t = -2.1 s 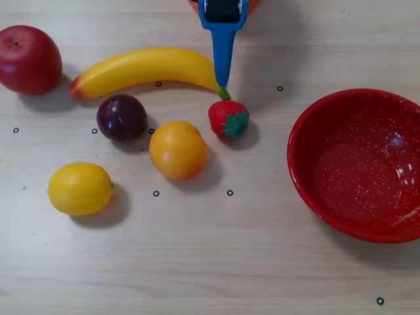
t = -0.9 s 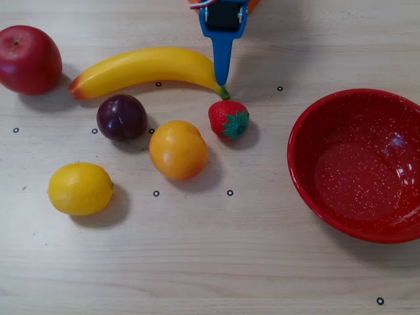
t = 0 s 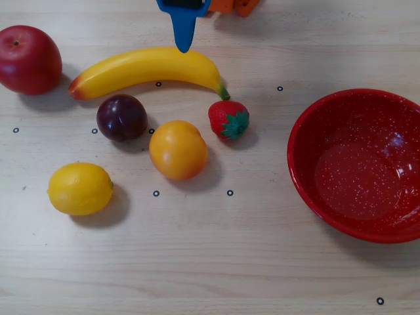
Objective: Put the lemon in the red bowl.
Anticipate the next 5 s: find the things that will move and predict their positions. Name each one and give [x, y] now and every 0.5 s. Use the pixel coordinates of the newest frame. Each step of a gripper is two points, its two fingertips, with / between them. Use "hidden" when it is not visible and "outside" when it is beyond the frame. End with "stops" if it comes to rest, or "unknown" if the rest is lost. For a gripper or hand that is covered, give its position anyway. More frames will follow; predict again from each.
blue robot gripper: [184, 51]/[186, 47] [145, 64]/[150, 58] [105, 111]/[113, 93] [80, 169]/[101, 104] [56, 189]/[90, 115] [48, 213]/[85, 136] [49, 229]/[86, 155] [52, 237]/[87, 162] [56, 239]/[87, 164] [62, 233]/[87, 165] [66, 226]/[87, 165]

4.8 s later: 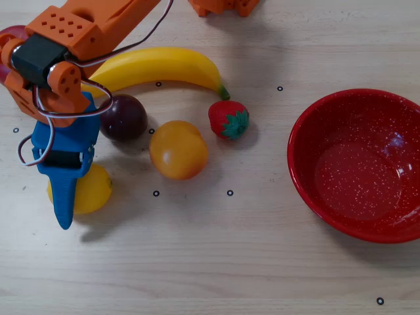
yellow lemon: [79, 187] [80, 183] [81, 182] [97, 156] [124, 113] [150, 70] [278, 61] [369, 88] [373, 133] [368, 143] [366, 143]
blue robot gripper: [66, 228]/[87, 165] [67, 223]/[87, 165] [69, 220]/[86, 164] [83, 194]/[101, 139] [103, 152]/[126, 97] [124, 110]/[151, 56] [277, 101]/[270, 51] [392, 122]/[348, 90] [401, 164]/[353, 137] [367, 152]/[335, 131] [328, 124]/[314, 111]

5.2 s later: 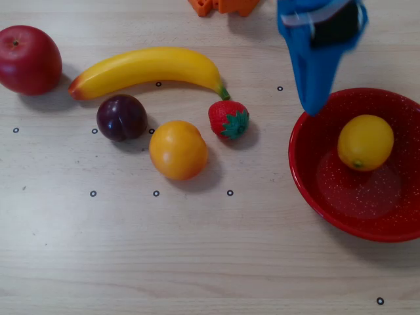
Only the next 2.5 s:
yellow lemon: [366, 142] [364, 145] [363, 148] [360, 146] [356, 144] [356, 146]
blue robot gripper: [312, 114]/[306, 104] [268, 103]/[265, 94] [224, 93]/[225, 85] [216, 88]/[217, 80] stops

